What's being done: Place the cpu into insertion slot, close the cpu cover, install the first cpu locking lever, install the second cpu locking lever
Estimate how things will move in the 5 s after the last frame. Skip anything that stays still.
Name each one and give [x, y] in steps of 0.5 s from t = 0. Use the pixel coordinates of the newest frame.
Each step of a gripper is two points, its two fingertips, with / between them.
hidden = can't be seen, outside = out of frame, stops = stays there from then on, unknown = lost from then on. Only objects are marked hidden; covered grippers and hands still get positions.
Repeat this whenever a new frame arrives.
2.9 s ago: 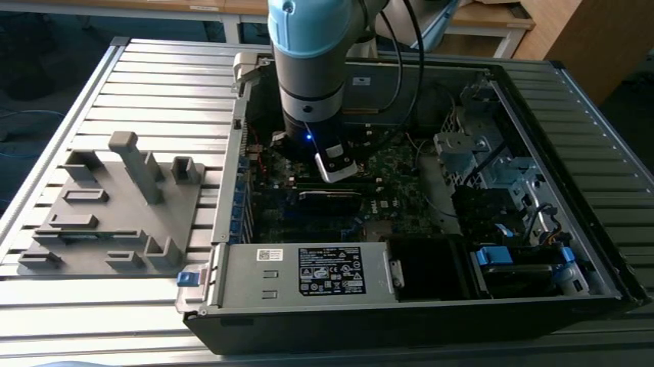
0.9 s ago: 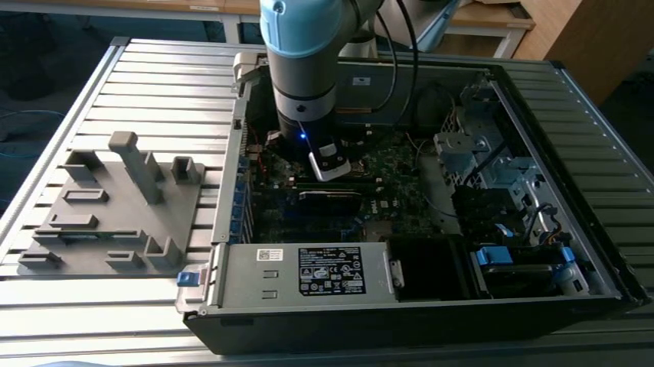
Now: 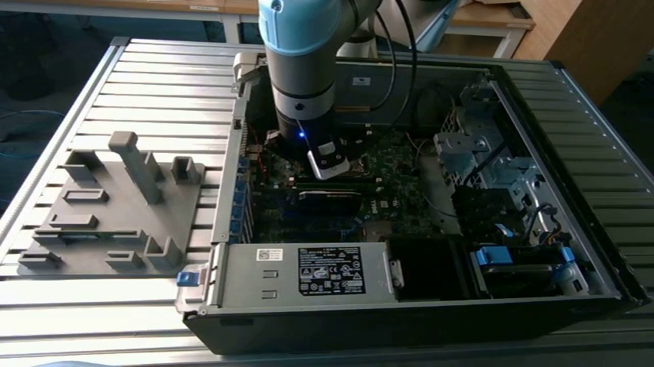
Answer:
gripper: [313, 172]/[313, 172] [313, 174]/[313, 174] [313, 175]/[313, 175] [313, 173]/[313, 173] [313, 170]/[313, 170] [314, 169]/[313, 169] [314, 168]/[313, 168] [315, 168]/[315, 168] [320, 168]/[320, 168] [329, 167]/[328, 167] [335, 167]/[334, 167]

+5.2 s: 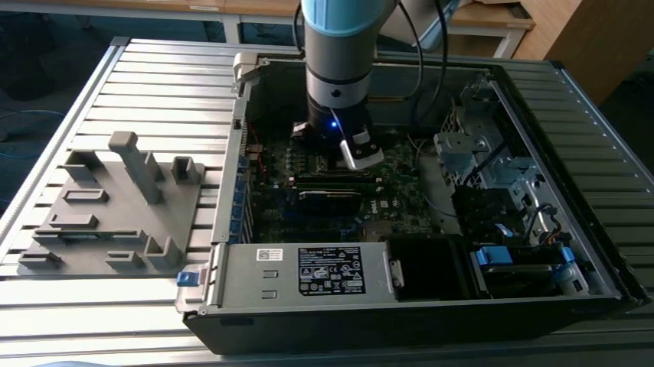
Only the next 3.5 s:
gripper: [336, 167]/[336, 167] [339, 167]/[339, 167] [341, 164]/[341, 164] [342, 162]/[341, 162] [342, 158]/[342, 158] stops

